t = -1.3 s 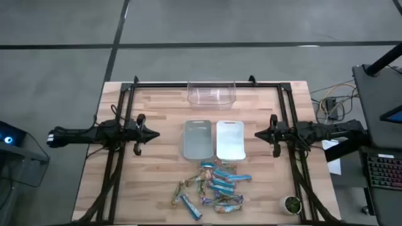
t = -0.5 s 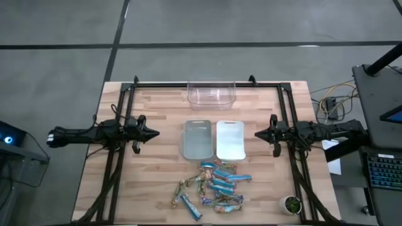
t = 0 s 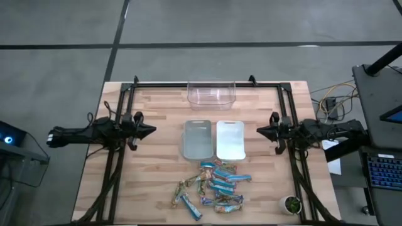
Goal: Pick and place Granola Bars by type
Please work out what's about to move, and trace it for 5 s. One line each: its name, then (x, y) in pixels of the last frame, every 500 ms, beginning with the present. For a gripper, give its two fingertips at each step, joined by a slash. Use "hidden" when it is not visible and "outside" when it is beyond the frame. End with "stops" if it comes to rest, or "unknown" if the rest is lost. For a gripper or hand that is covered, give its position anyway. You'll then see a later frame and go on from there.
robot's left gripper: (159, 130)/(159, 130) (148, 114)/(148, 114) (151, 112)/(151, 112) (158, 117)/(158, 117) (165, 114)/(165, 114) (172, 121)/(172, 121) (167, 135)/(167, 135) stops
robot's right gripper: (257, 130)/(257, 130) (272, 116)/(272, 116) (272, 110)/(272, 110) (263, 114)/(262, 114) (255, 127)/(255, 127) (258, 133)/(258, 132) (248, 167)/(248, 167) (236, 185)/(236, 185) (234, 186)/(234, 186) (240, 175)/(240, 175) (242, 171)/(242, 171)

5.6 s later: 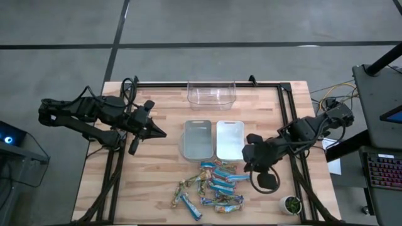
robot's right gripper: (245, 171)/(245, 170) (248, 169)/(247, 160) (253, 170)/(252, 158) (248, 181)/(246, 169) (240, 186)/(238, 175) (242, 185)/(241, 175) (243, 184)/(242, 174) (242, 183)/(242, 174) (240, 183)/(240, 175) (239, 182)/(239, 177) (239, 181)/(239, 179)

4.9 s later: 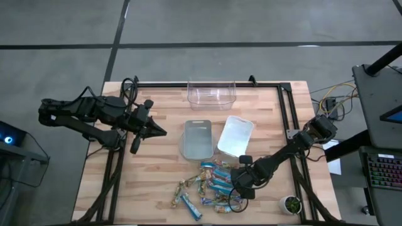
blue granola bar: (239, 178) (241, 176) (239, 171) (232, 148) (231, 112) (229, 92) (224, 83) (212, 80) (210, 83) (200, 110) (199, 120)
robot's right gripper: (239, 181)/(239, 179) (239, 181)/(239, 180) (236, 173)/(236, 172) (228, 148)/(228, 147) (225, 112)/(226, 111) (231, 87)/(231, 87) (223, 86)/(223, 85) (212, 82)/(212, 82) (211, 88)/(211, 87) (200, 114)/(200, 113) (198, 127)/(198, 126)

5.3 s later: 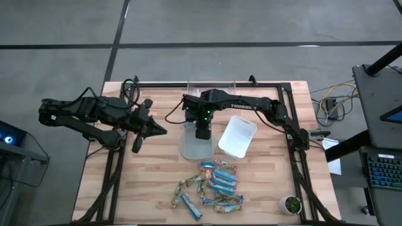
blue granola bar: (199, 125) (199, 126) hidden (201, 136) (201, 136) (201, 136) (201, 136) (201, 136) (201, 136) (201, 136) hidden
robot's right gripper: (199, 128)/(199, 127) (200, 128)/(200, 127) (200, 130)/(201, 127) (201, 130)/(201, 128) (205, 131)/(205, 131) (204, 139)/(204, 139) (203, 137)/(203, 137) (204, 139)/(204, 135) (205, 139)/(204, 132) (207, 139)/(206, 132) (207, 137)/(207, 134)

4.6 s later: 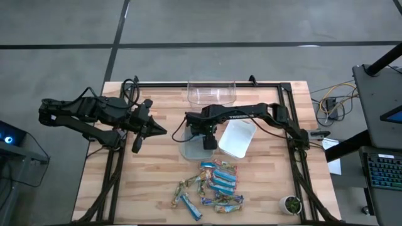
robot's right gripper: (207, 139)/(206, 132) (207, 136)/(207, 135) (208, 136)/(207, 134) (201, 134)/(200, 133) (202, 135)/(197, 131) (205, 137)/(205, 136) (226, 137)/(226, 137) (251, 133)/(251, 133) (258, 134)/(258, 134) (260, 128)/(260, 128) (253, 126)/(253, 126)

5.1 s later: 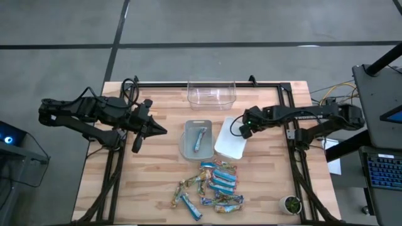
robot's left gripper: (167, 132)/(167, 132) (167, 132)/(167, 132) (167, 132)/(167, 132) (167, 132)/(167, 132) (167, 132)/(167, 132) (167, 132)/(167, 132) (167, 132)/(167, 132) (168, 138)/(168, 138) (175, 155)/(172, 162) (165, 189)/(163, 195) (170, 182)/(173, 190)
robot's right gripper: (251, 127)/(251, 127) (243, 127)/(243, 127) (248, 124)/(248, 124) (243, 139)/(243, 139) (242, 170)/(242, 170) (240, 180)/(240, 180) (238, 189)/(238, 189) (240, 197)/(240, 197) (239, 195)/(239, 195) stops

